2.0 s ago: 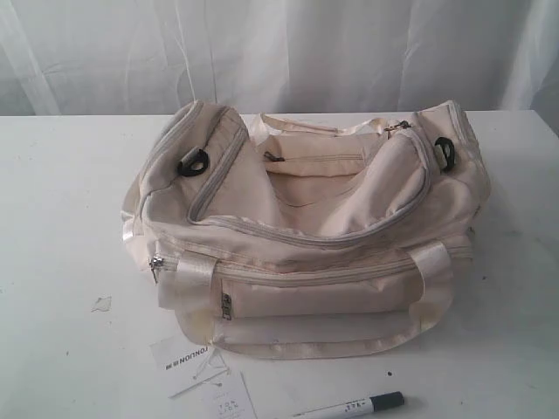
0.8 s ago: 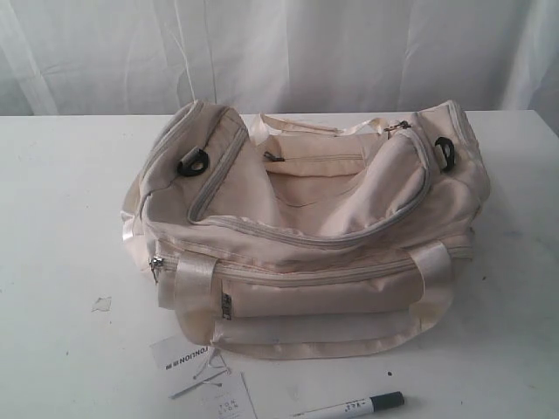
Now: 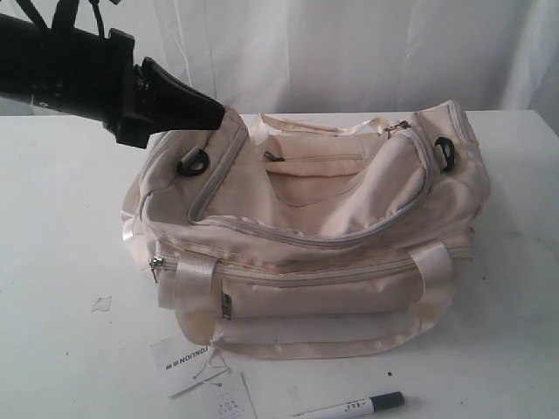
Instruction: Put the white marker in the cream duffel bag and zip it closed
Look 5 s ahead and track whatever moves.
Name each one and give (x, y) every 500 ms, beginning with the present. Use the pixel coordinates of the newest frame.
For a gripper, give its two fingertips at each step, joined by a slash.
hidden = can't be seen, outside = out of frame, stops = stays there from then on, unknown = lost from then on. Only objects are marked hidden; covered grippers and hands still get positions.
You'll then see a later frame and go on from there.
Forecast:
robot's left gripper: (157, 64)/(159, 65) (160, 73)/(162, 73) (264, 77)/(267, 78) (330, 55)/(365, 68) (317, 53)/(351, 67) (348, 118)/(358, 125) (296, 93)/(298, 95) (191, 53)/(193, 56) (288, 99)/(289, 101) (253, 89)/(254, 91) (177, 62)/(179, 64)
robot's right gripper: outside (536, 83)/(536, 83) (480, 103)/(484, 104) (445, 98)/(471, 108) (440, 100)/(465, 112) (440, 102)/(463, 112) (439, 101)/(463, 111) (429, 127)/(452, 138) (417, 121)/(438, 128) (403, 115)/(425, 103) (379, 89)/(397, 68)

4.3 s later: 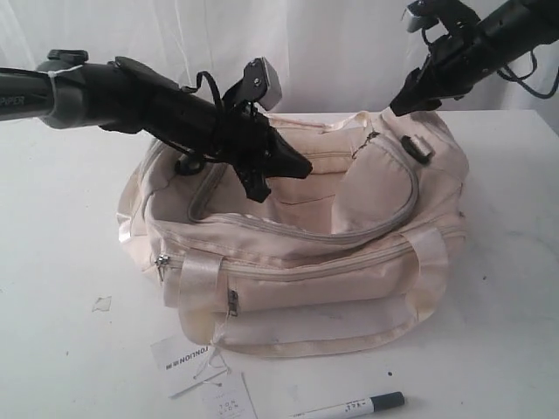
cream duffel bag: (299, 223) (299, 223) (299, 222) (299, 222) (302, 218) (305, 214) (311, 211) (315, 207) (322, 207) (329, 223) (330, 226)
robot's left gripper: (272, 118)/(273, 120) (210, 72)/(212, 74) (173, 70)/(174, 71) (164, 122)/(165, 123) (162, 112)/(164, 113) (163, 114)/(164, 115) (165, 115)/(166, 117) (164, 117)/(165, 118) (172, 106)/(173, 107) (175, 95)/(177, 96) (252, 57)/(273, 80)
robot's right gripper: (390, 109)/(410, 97) (419, 76)/(444, 59) (338, 145)/(350, 126) (363, 165)/(372, 144) (377, 131)/(378, 129) (398, 113)/(399, 112) (404, 93)/(405, 93) (412, 74)/(413, 74) (398, 81)/(399, 81) (398, 130)/(399, 130) (398, 129)/(399, 129)

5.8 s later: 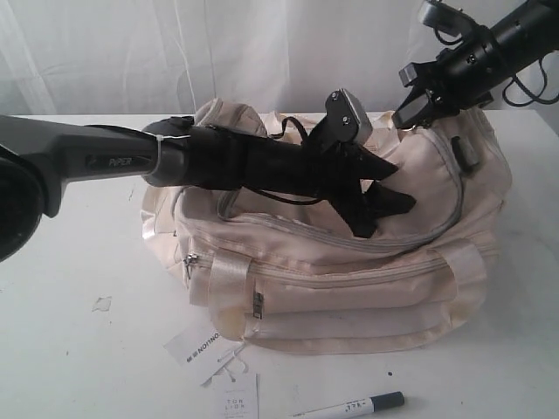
cream duffel bag: (330, 226) (335, 228) (339, 229) stops
robot's left gripper: (346, 120)/(372, 148) (357, 107)/(364, 113) (347, 104)/(350, 106) (364, 104)/(367, 106) (371, 109)/(374, 111) (354, 105)/(356, 107) (339, 77)/(370, 100) (368, 85)/(403, 103) (375, 99)/(411, 120) (403, 97)/(407, 99) (416, 112)/(419, 114)
robot's right gripper: (396, 123)/(397, 124) (394, 123)/(395, 123) (409, 133)/(410, 133) (453, 144)/(454, 144) (449, 147)/(450, 147) (442, 140)/(458, 141) (497, 130)/(517, 129) (495, 116)/(534, 123) (478, 113)/(514, 123) (478, 113)/(515, 122) (439, 129)/(466, 143)

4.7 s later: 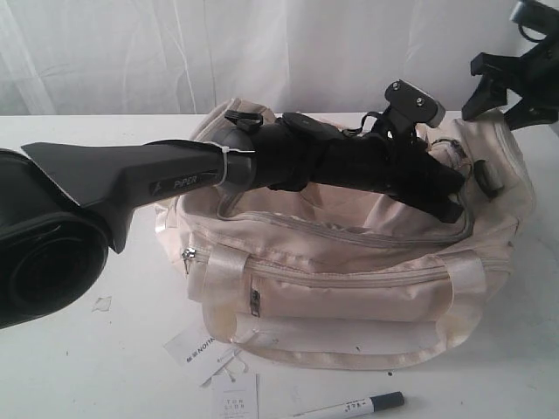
cream duffel bag: (342, 230) (341, 225) (341, 222) stops
robot's left gripper: (405, 99)/(409, 101) (420, 116)/(423, 118) (406, 129)/(409, 132) (370, 136)/(374, 138) (328, 136)/(331, 138) (326, 137)/(329, 139) (327, 138)/(331, 140) (327, 138)/(331, 140) (328, 138)/(331, 140) (336, 139)/(339, 141) (328, 137)/(331, 139)
robot's right gripper: (466, 115)/(500, 126) (455, 121)/(461, 124) (461, 117)/(467, 119) (464, 115)/(470, 117) (469, 110)/(475, 112) (468, 105)/(482, 109) (470, 90)/(493, 95) (501, 78)/(525, 76) (467, 187)/(476, 167) (438, 212)/(438, 171) (420, 209)/(415, 163)

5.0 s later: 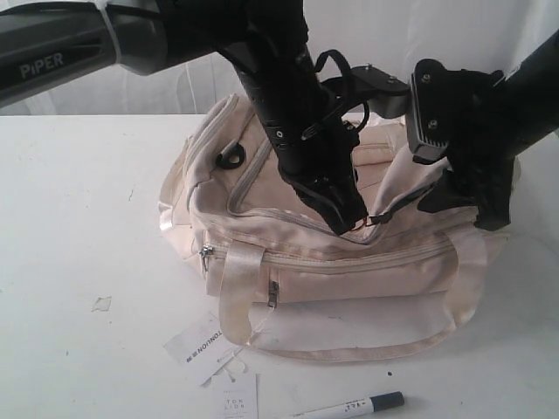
robot's left gripper: (328, 137)/(331, 139) (334, 138)/(338, 140) (336, 133)/(339, 135) (278, 94)/(282, 95) (161, 78)/(165, 79) (123, 77)/(127, 77) (124, 74)/(127, 74) (125, 73)/(129, 73) (128, 72)/(131, 72) (130, 70)/(133, 70) (137, 74)/(140, 74)
robot's right gripper: (420, 209)/(415, 163) (405, 233)/(398, 202) (400, 218)/(399, 214) (399, 205)/(399, 201) (410, 201)/(410, 198) (399, 207)/(401, 204) (384, 214)/(405, 189) (316, 123)/(348, 106) (252, 180)/(270, 145) (235, 187)/(254, 162) (238, 223)/(240, 221)

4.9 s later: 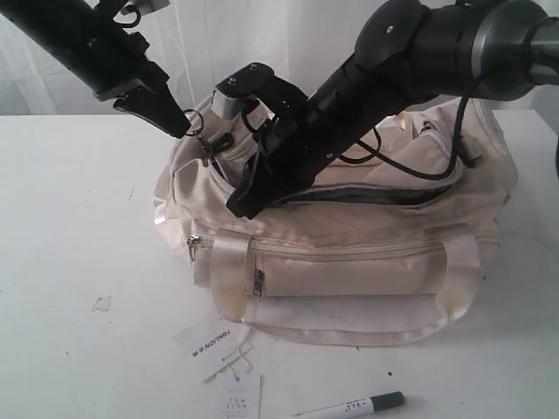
cream duffel bag: (335, 211) (336, 215) (337, 218) (334, 221) (329, 223) stops
robot's left gripper: (134, 71)/(137, 71) (183, 85)/(185, 85) (173, 62)/(176, 61) (138, 69)/(141, 67) (138, 78)/(140, 77) (134, 74)/(136, 73) (119, 72)/(139, 61) (124, 64)/(134, 62) (170, 43)/(181, 52) (230, 121)/(236, 143) (243, 159)/(244, 187)
robot's right gripper: (236, 213)/(238, 211) (269, 245)/(271, 242) (271, 245)/(273, 243) (269, 238)/(271, 236) (270, 253)/(276, 249) (262, 247)/(283, 231) (245, 198)/(270, 181) (260, 194)/(290, 165) (396, 173)/(416, 129) (456, 158)/(492, 123) (454, 183)/(472, 141)

